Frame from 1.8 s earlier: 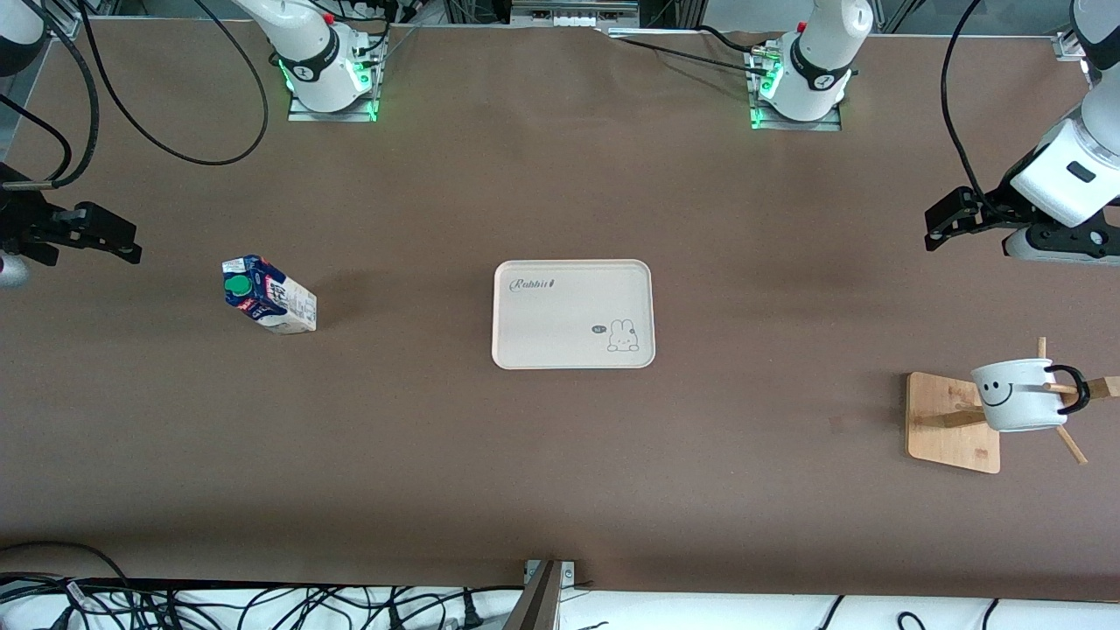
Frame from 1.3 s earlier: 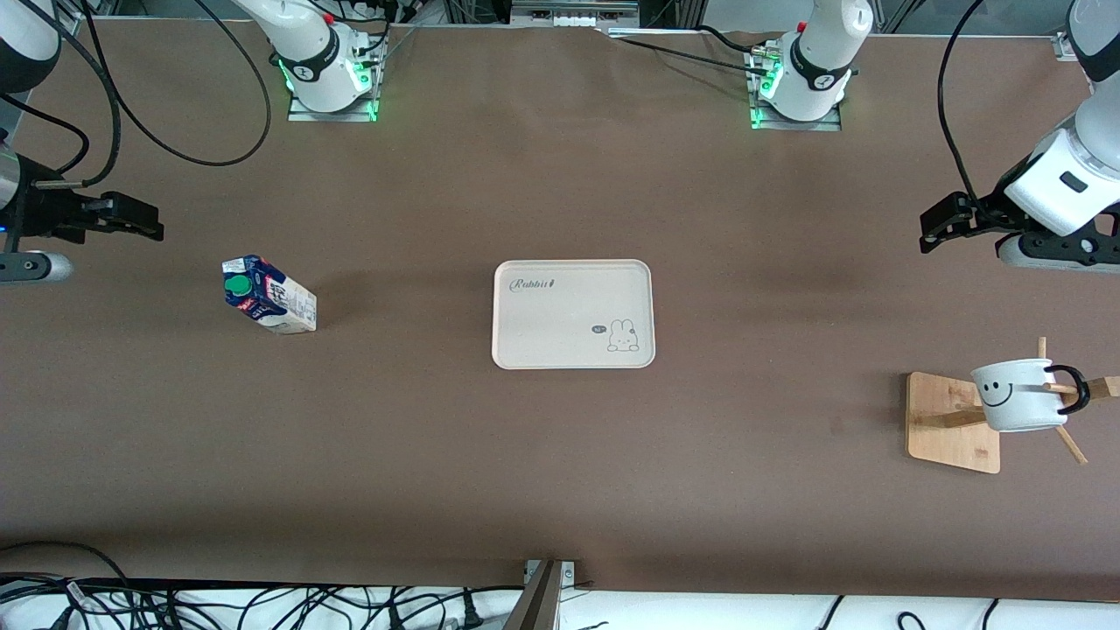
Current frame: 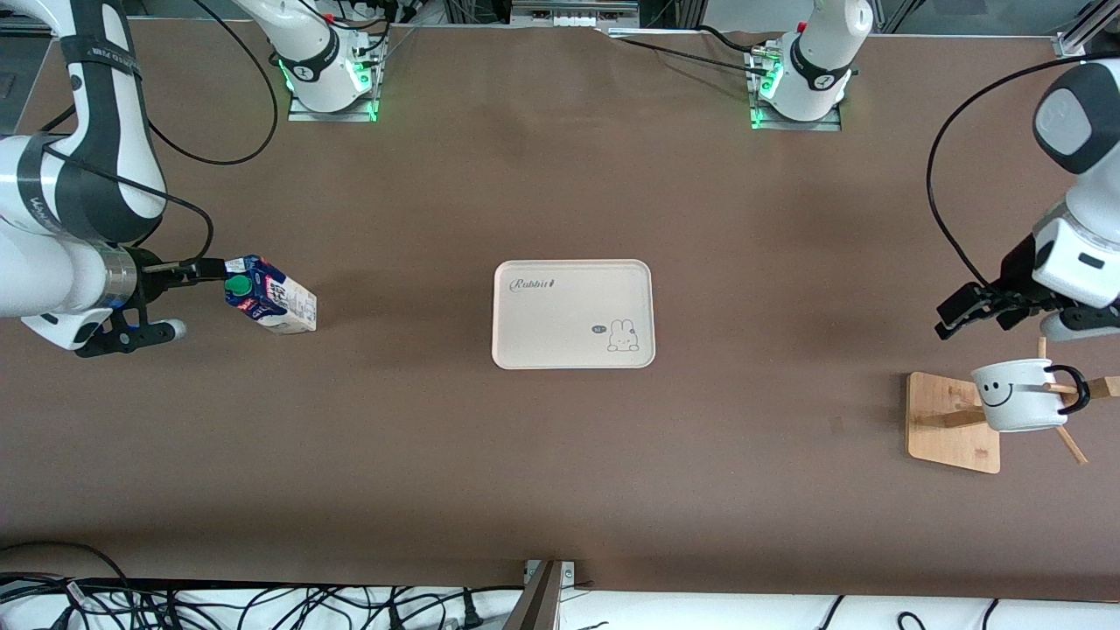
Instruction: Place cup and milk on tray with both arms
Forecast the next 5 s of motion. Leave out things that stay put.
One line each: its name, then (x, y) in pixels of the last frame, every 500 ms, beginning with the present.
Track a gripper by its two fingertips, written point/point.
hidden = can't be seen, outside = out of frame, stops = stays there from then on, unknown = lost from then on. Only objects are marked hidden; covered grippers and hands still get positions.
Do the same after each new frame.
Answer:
blue and white milk carton: (269, 294) (269, 294) (269, 294) (269, 294) (269, 294) (269, 294) (277, 290) (297, 277) (317, 265) (385, 277) (456, 292)
white smiley cup with black handle: (1024, 394) (1024, 394) (1024, 394) (1024, 395) (1023, 397) (1022, 399) (1006, 392) (960, 369) (915, 346) (900, 327) (887, 307)
robot's left gripper: (941, 335)/(998, 326) (957, 347)/(995, 331) (974, 380)/(1005, 362) (984, 390)/(1001, 378) (988, 391)/(998, 385) (988, 389)/(992, 388) (969, 381)/(973, 380) (909, 350)/(914, 350) (884, 320)/(888, 320) (877, 304)/(881, 304) (879, 276)/(883, 276)
robot's right gripper: (166, 284)/(222, 273) (194, 292)/(246, 282) (206, 294)/(256, 284) (215, 291)/(264, 281) (224, 287)/(271, 278) (231, 287)/(276, 277) (247, 287)/(267, 282) (237, 280)/(257, 275) (281, 252)/(300, 248) (408, 249)/(429, 244) (466, 252)/(486, 247)

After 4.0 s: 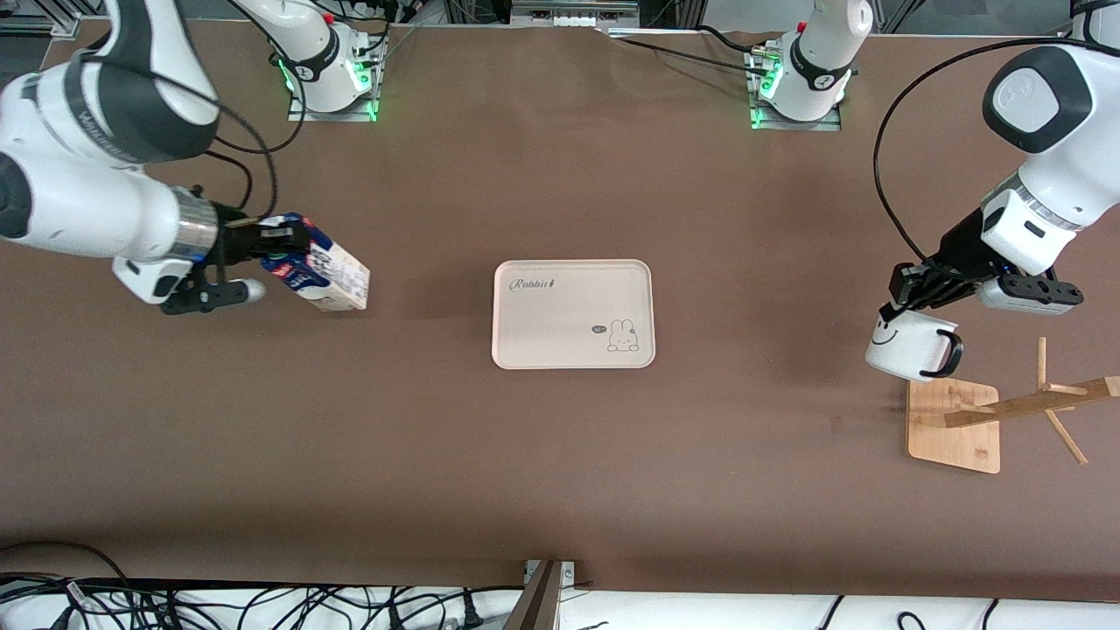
blue and white milk carton: (319, 264) (390, 278) (462, 293) (517, 301) stops
white smiley cup with black handle: (912, 345) (899, 325) (886, 306) (860, 292) (820, 284) (765, 256) (754, 243) (754, 243) (704, 246) (655, 259) (619, 274)
robot's left gripper: (883, 318)/(887, 319) (877, 303)/(881, 303) (879, 274)/(883, 275) (849, 261)/(853, 262) (812, 253)/(816, 254) (742, 237)/(746, 236) (730, 235)/(734, 234) (732, 236)/(737, 235) (688, 239)/(692, 238) (619, 263)/(623, 262) (589, 265)/(592, 264)
robot's right gripper: (290, 252)/(309, 249) (416, 248)/(437, 243) (469, 253)/(489, 249) (498, 274)/(518, 272) (509, 275)/(528, 273) (513, 274)/(537, 272) (491, 284)/(543, 279) (433, 256)/(491, 253) (263, 237)/(337, 238) (138, 263)/(212, 263) (64, 267)/(136, 274)

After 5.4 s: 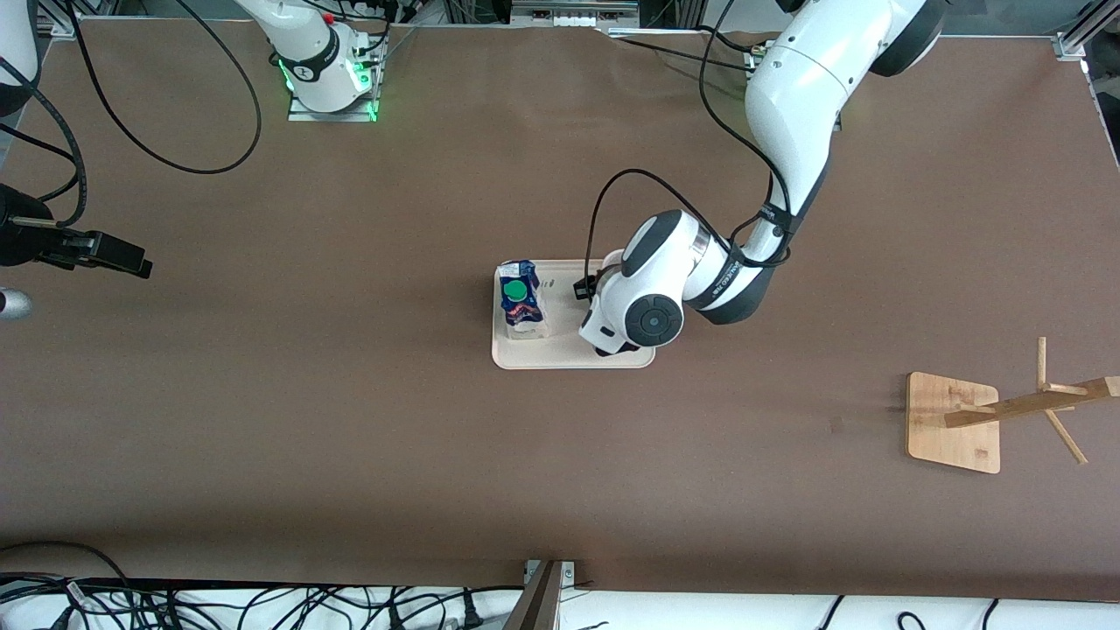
robot's left gripper: (599, 274)/(603, 273) (597, 277)/(609, 274) (584, 285)/(627, 273) (584, 286)/(630, 274) (614, 288)/(666, 285) (730, 271)/(790, 279) (807, 256)/(877, 265) (919, 255)/(994, 260) (950, 230)/(1024, 233) (932, 210)/(1003, 211) (922, 215)/(992, 219)
robot's right gripper: (77, 262)/(145, 271) (63, 259)/(130, 268) (73, 253)/(143, 261) (69, 253)/(142, 262) (67, 257)/(137, 267) (67, 257)/(137, 267) (67, 257)/(138, 266) (71, 252)/(141, 262) (65, 249)/(137, 257) (54, 247)/(125, 256) (50, 243)/(122, 252)

